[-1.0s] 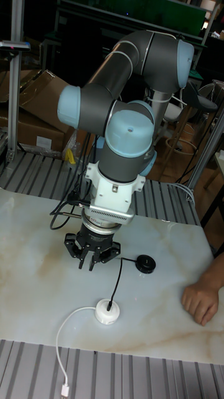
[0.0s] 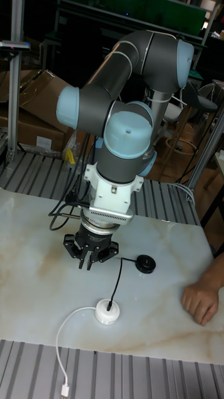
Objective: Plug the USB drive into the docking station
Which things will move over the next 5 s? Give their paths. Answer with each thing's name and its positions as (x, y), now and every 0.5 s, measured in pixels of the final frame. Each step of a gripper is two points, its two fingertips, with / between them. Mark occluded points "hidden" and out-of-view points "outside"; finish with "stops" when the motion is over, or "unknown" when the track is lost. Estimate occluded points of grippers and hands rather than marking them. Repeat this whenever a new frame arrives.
black two-finger gripper: (80, 268)/(88, 270) (80, 271)/(88, 273) (79, 274)/(88, 275) (77, 276)/(87, 277) (74, 278)/(85, 279) (73, 279)/(85, 279) (74, 279)/(86, 280) (75, 279)/(87, 280) (77, 277)/(89, 279) (80, 272)/(92, 274) (83, 269)/(93, 270)

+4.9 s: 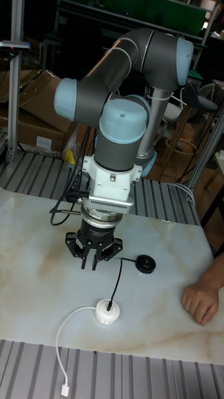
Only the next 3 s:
black two-finger gripper: (83, 269)/(94, 270) (81, 271)/(92, 272) (79, 273)/(89, 274) (78, 274)/(87, 275) (77, 275)/(86, 276) (78, 276)/(87, 277) (79, 277)/(88, 278)

